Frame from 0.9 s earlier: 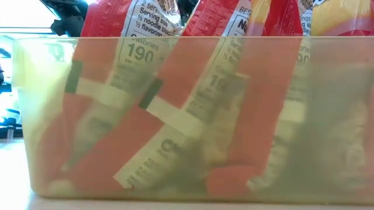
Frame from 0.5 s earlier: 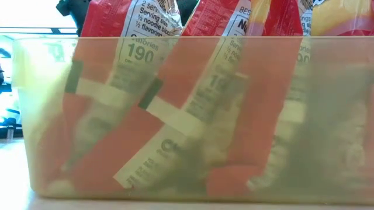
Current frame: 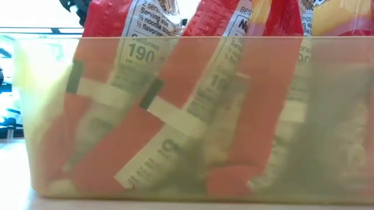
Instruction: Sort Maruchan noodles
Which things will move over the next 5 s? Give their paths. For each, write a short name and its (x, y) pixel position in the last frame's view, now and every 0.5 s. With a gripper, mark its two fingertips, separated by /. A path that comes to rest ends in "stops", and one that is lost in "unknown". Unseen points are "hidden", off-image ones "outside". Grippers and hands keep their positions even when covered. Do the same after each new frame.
gripper: (114, 44)/(134, 38) (120, 38)/(140, 32) (95, 57)/(118, 52) (100, 59)/(121, 51) (102, 61)/(123, 52) (102, 57)/(118, 48) (107, 46)/(117, 37) (106, 39)/(112, 31) (98, 43)/(104, 34) (92, 46)/(99, 36) (86, 50)/(94, 39)

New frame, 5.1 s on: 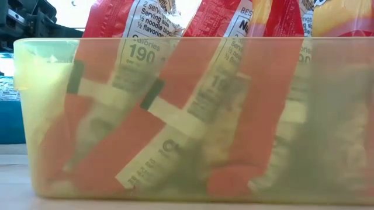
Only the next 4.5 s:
gripper: (85, 51)/(93, 40) (73, 58)/(85, 47) (69, 59)/(82, 50) stops

